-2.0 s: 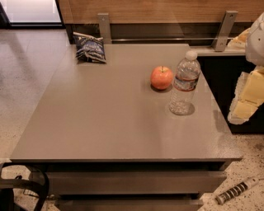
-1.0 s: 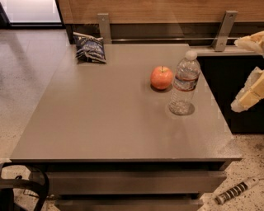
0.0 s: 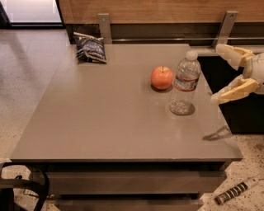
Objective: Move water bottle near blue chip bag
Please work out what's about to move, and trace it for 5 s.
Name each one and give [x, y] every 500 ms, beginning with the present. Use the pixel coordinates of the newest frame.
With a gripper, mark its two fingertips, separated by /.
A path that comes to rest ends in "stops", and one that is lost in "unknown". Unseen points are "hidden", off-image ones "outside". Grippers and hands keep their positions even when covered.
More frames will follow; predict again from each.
clear plastic water bottle: [185, 84] [185, 84] [185, 84] [185, 84] [185, 84] [184, 85] [183, 85] [185, 77] [182, 61] [178, 41] [174, 20]
robot gripper with yellow fingers: [213, 100]/[218, 48] [206, 101]/[211, 52] [198, 102]/[203, 57] [189, 100]/[195, 62] [177, 94]/[184, 67] [175, 87]/[182, 71] [174, 84]/[180, 72] [175, 76]/[181, 64] [173, 60]/[179, 48] [168, 38]/[174, 28] [163, 17]/[169, 7]

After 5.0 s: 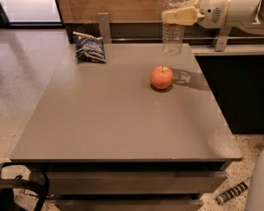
clear plastic water bottle: [174, 20] [152, 17] [135, 18] [128, 23] [125, 26] [122, 30] [121, 34] [119, 35] [116, 36] [117, 38] [118, 38]
robot gripper with yellow fingers: [163, 17]/[169, 7] [141, 14]/[146, 5] [125, 16]/[130, 8] [118, 21]/[123, 13] [115, 23]/[120, 16] [112, 26]/[117, 19] [110, 30]/[115, 23] [108, 32]/[113, 25] [107, 33]/[111, 26] [107, 34]/[112, 27] [108, 35]/[112, 28]

